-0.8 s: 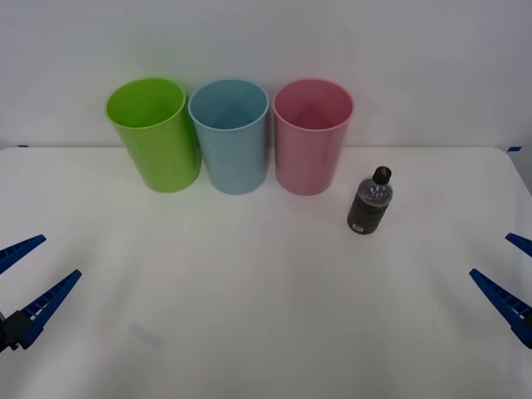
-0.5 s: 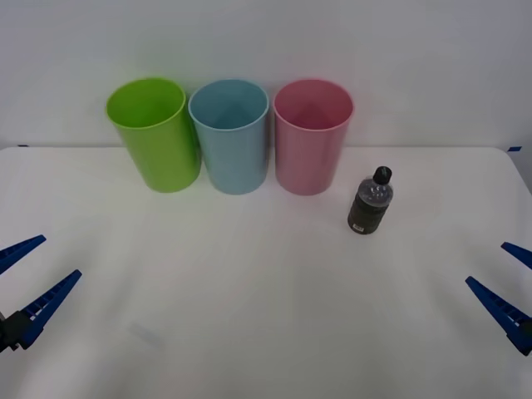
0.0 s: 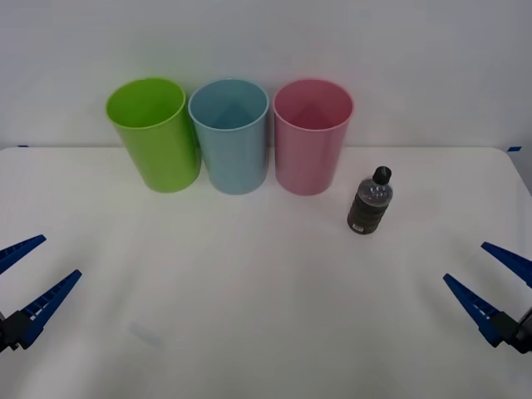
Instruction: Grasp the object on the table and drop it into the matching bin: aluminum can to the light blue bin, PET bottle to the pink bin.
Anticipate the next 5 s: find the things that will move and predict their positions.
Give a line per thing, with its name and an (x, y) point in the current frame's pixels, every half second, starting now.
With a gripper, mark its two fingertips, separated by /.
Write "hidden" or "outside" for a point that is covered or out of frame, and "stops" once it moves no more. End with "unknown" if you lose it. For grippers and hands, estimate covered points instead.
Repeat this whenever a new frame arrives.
PET bottle with black label and cap: (370, 202) (370, 202) (370, 202) (370, 202) (370, 202) (370, 202) (366, 203) (366, 200) (373, 203) (376, 196) (377, 185)
robot's right gripper: (450, 274)/(485, 245) (417, 267)/(459, 241) (382, 258)/(421, 236) (356, 239)/(396, 220) (349, 220)/(389, 205) (338, 207)/(378, 194) (340, 205)/(372, 195) (350, 199)/(360, 195) (354, 197)/(365, 193) (360, 200)/(372, 194) (352, 182)/(364, 175)

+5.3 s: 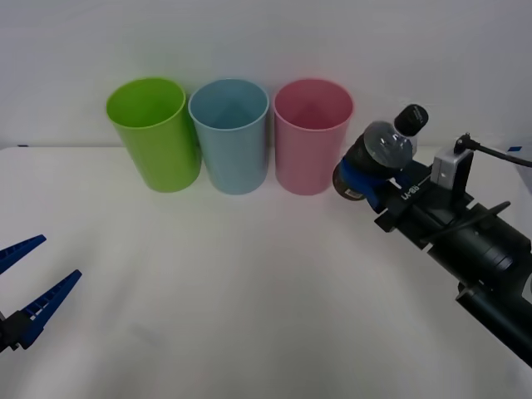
PET bottle with black label and cap: (377, 155) (370, 106) (355, 69) (331, 56) (320, 74) (310, 142) (300, 141) (301, 143) (303, 145) stops
robot's right gripper: (348, 154)/(359, 146) (342, 98)/(354, 92) (334, 71)/(345, 66) (304, 58)/(315, 54) (297, 57)/(318, 50) (291, 60)/(332, 45) (305, 70)/(344, 52) (336, 99)/(375, 77) (369, 154)/(408, 127) (397, 218)/(438, 184) (433, 269)/(474, 233)

